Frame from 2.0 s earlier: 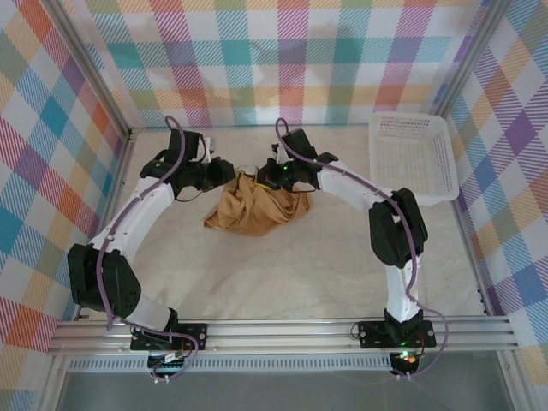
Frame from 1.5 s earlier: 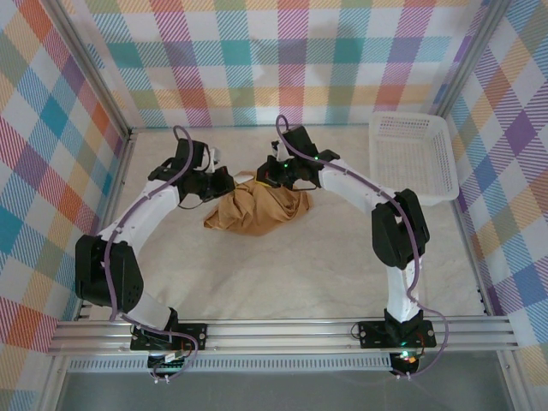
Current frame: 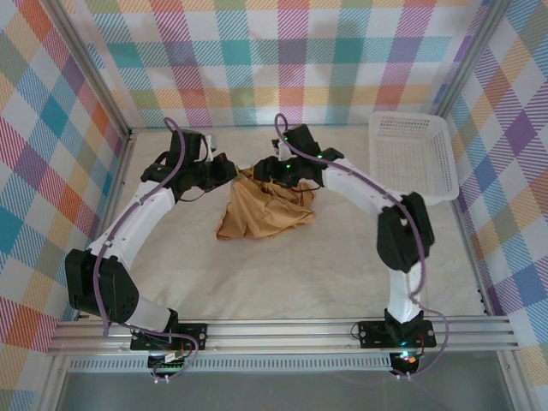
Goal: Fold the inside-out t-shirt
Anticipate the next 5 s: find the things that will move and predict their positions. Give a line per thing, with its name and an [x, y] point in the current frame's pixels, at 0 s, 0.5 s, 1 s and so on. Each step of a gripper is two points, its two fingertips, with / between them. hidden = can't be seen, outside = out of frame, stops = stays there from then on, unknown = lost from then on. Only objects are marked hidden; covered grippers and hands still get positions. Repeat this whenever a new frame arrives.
tan t-shirt: [263, 207] [260, 202] [257, 196] [269, 213] [267, 217] [267, 217] [263, 209] [280, 208] [288, 209] stops
robot's left gripper: [236, 172]/[236, 172] [227, 140]/[227, 140] [204, 174]/[204, 174] [217, 223]/[224, 220] [240, 213]/[259, 210] [262, 218]/[267, 218] [264, 176]/[264, 176] [194, 150]/[194, 150] [220, 166]/[228, 163] [209, 222]/[222, 214] [208, 230]/[223, 221]
robot's right gripper: [255, 177]/[267, 180] [271, 197]/[271, 197] [315, 168]/[315, 168] [316, 227]/[326, 231] [291, 217]/[301, 220] [300, 217]/[312, 220] [292, 228]/[292, 228] [335, 190]/[335, 190] [331, 180]/[340, 186] [285, 196]/[301, 196] [290, 197]/[290, 197]

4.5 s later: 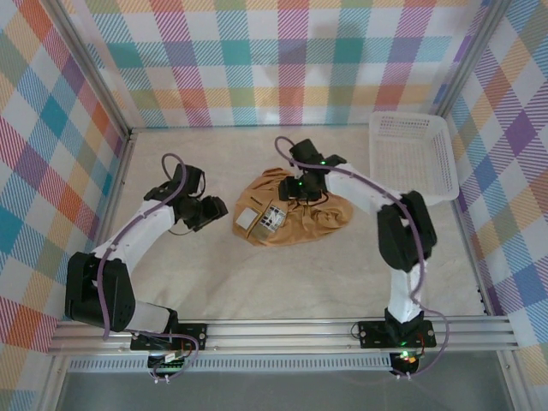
tan t-shirt: [289, 209] [289, 209] [290, 183] [300, 192] [302, 193] [269, 169] [259, 189] [259, 213] [259, 218] stops
robot's left gripper: [209, 221]/[222, 213] [207, 230]/[222, 221] [216, 222]/[230, 212] [256, 229]/[273, 222] [257, 229]/[258, 228] [161, 126]/[162, 125] [155, 124]/[155, 124] [182, 178]/[195, 169] [264, 192]/[278, 189] [288, 204]/[303, 201] [304, 211]/[304, 211]
robot's right gripper: [285, 195]/[301, 195] [290, 197]/[290, 197] [309, 118]/[309, 118] [321, 140]/[321, 140] [329, 136]/[329, 136] [358, 124]/[358, 124] [349, 150]/[349, 150] [312, 171]/[323, 178] [319, 201]/[329, 207] [326, 216]/[326, 216] [333, 222]/[333, 222]

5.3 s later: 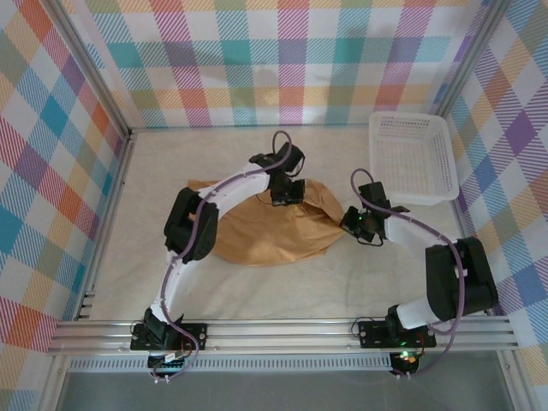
robot's left gripper: [298, 203]/[298, 203] [294, 197]/[295, 197] [294, 203]/[294, 203] [294, 203]/[294, 203] [289, 182]/[289, 182] [296, 209]/[296, 209] [295, 210]/[295, 210] [283, 205]/[292, 203] [303, 217]/[313, 215] [304, 215]/[304, 215] [309, 192]/[309, 192]
robot's right gripper: [345, 226]/[345, 226] [336, 221]/[339, 222] [308, 212]/[314, 215] [305, 212]/[307, 213] [308, 185]/[308, 185] [315, 232]/[319, 235] [313, 219]/[323, 221] [317, 202]/[317, 202] [321, 194]/[321, 195] [320, 201]/[320, 201] [332, 204]/[332, 204]

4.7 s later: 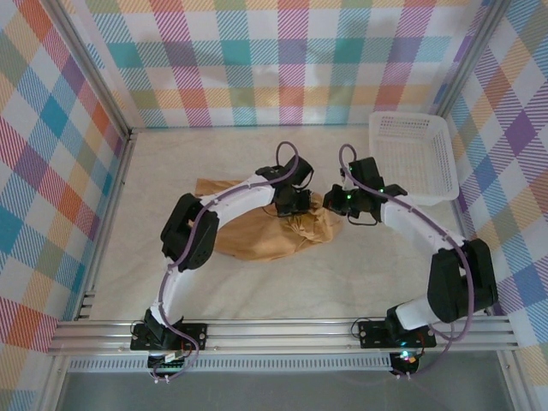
robot's left gripper: [302, 212]/[303, 212] [310, 193]/[310, 193] [300, 215]/[308, 213] [286, 219]/[294, 217] [282, 216]/[289, 214] [279, 215]/[285, 213] [287, 217]/[294, 214] [305, 222]/[314, 219] [299, 229]/[312, 226] [311, 226]/[311, 226] [285, 220]/[285, 220]
robot's right gripper: [325, 204]/[325, 204] [328, 198]/[328, 198] [334, 209]/[343, 214] [322, 224]/[333, 230] [325, 216]/[337, 220] [320, 221]/[320, 221] [298, 240]/[308, 243] [337, 226]/[342, 229] [319, 234]/[325, 238] [322, 230]/[322, 230] [326, 243]/[326, 243]

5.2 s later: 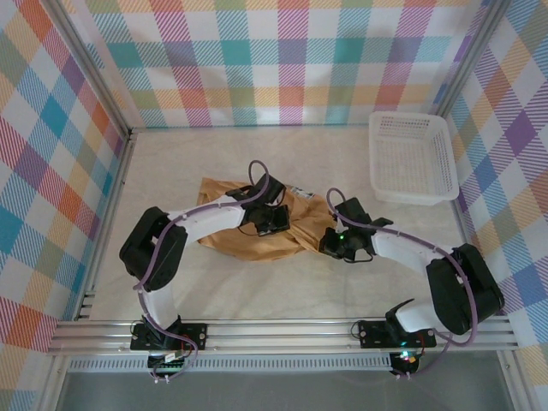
robot's left gripper: [286, 228]/[286, 228] [295, 224]/[295, 224] [295, 224]/[295, 224] [295, 224]/[295, 224] [294, 224]/[295, 224] [292, 224]/[292, 224] [298, 220]/[298, 220] [301, 220]/[301, 220] [301, 219]/[301, 219] [301, 219]/[301, 219] [303, 202]/[303, 202]
robot's right gripper: [321, 250]/[322, 250] [313, 234]/[315, 235] [318, 223]/[323, 224] [303, 232]/[310, 233] [306, 233]/[306, 233] [311, 214]/[311, 214] [315, 208]/[321, 211] [313, 215]/[320, 217] [310, 222]/[320, 226] [318, 217]/[318, 217] [326, 183]/[326, 183]

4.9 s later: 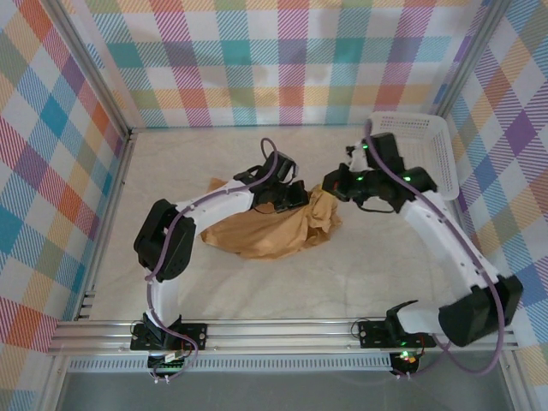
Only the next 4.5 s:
robot's left gripper: [305, 202]/[306, 202] [292, 210]/[303, 206] [282, 229]/[292, 225] [278, 230]/[288, 227] stops
robot's right gripper: [322, 187]/[322, 187] [325, 199]/[326, 200] [334, 182]/[340, 186] [326, 211]/[332, 213] [334, 203]/[334, 203] [336, 208]/[341, 212] [340, 209]/[346, 215] [337, 212]/[337, 212] [348, 222]/[349, 222] [348, 208]/[355, 212]

